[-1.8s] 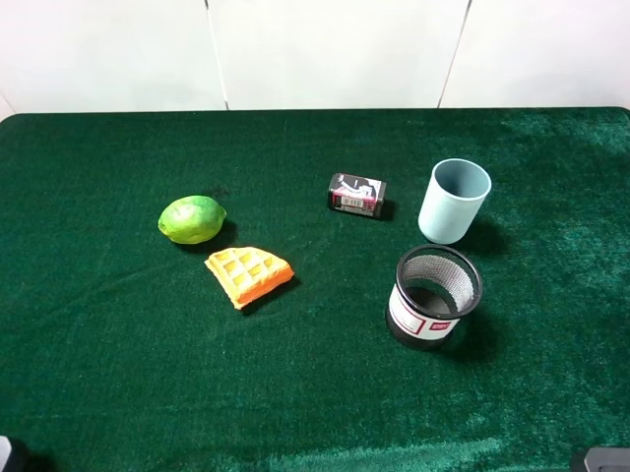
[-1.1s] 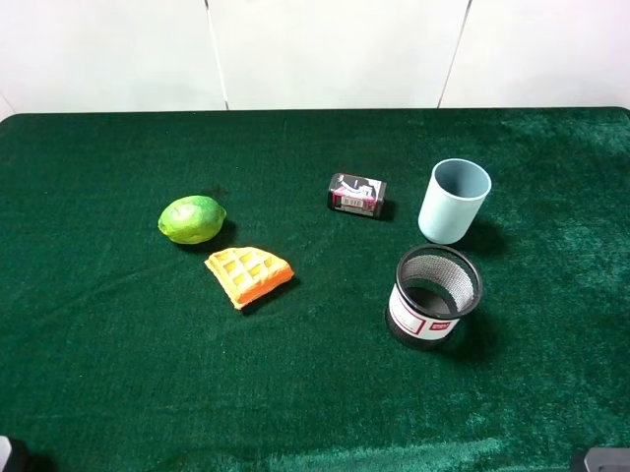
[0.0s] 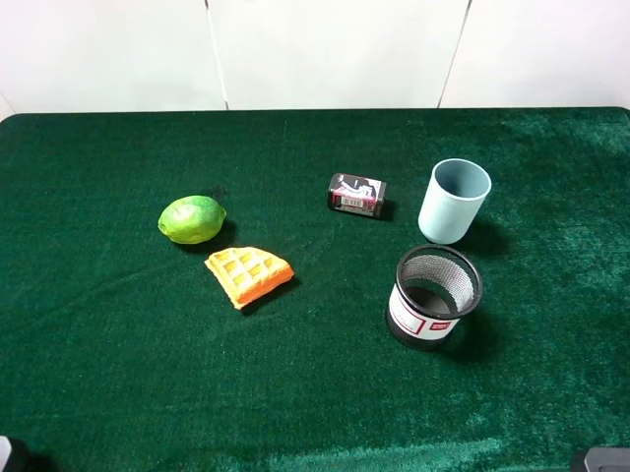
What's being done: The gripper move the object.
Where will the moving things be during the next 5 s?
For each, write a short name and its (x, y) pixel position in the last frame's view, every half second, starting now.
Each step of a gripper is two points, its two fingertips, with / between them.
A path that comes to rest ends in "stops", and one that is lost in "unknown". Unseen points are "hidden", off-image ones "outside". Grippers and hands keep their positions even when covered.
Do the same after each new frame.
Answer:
black robot gripper: outside outside outside (621, 178)/(611, 155) (526, 156)/(515, 138) (445, 159)/(438, 140) (397, 178)/(395, 157) (354, 196)/(358, 172) (355, 203)/(360, 176) (355, 210)/(361, 180) (355, 217)/(363, 185)

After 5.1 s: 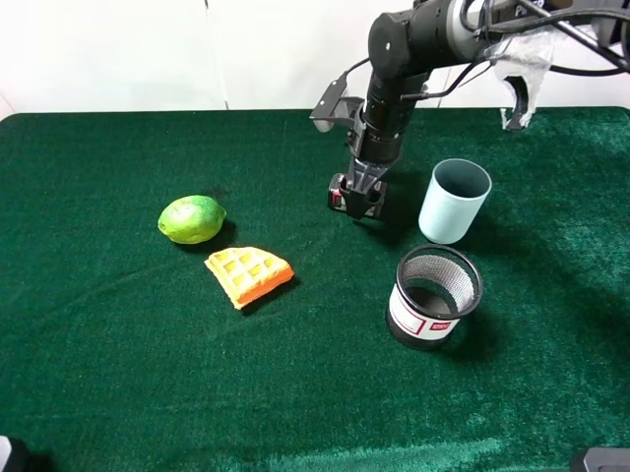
small black and pink box: (356, 196) (356, 196) (360, 193) (356, 173) (320, 176) (242, 213) (160, 244) (127, 283) (94, 323) (99, 327) (99, 326)
black robot gripper: (354, 218)/(363, 186) (349, 224)/(362, 191) (351, 213)/(361, 188) (347, 192)/(357, 169) (313, 198)/(324, 172) (234, 240)/(246, 209) (154, 275)/(166, 241) (119, 314)/(134, 278) (85, 353)/(101, 315) (91, 356)/(106, 318) (92, 354)/(105, 317)

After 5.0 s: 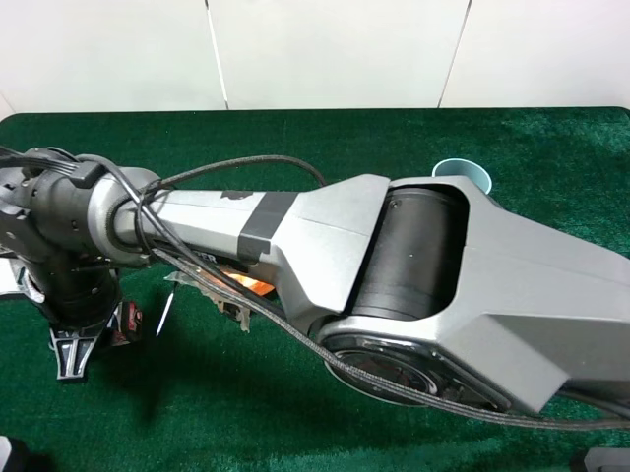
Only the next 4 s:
black robot gripper: (92, 354)/(105, 317) (96, 361)/(103, 301) (87, 309)/(94, 258) (143, 197)/(150, 171) (308, 182)/(312, 156) (459, 199)/(463, 174) (553, 269)/(552, 245) (628, 325)/(622, 302) outside

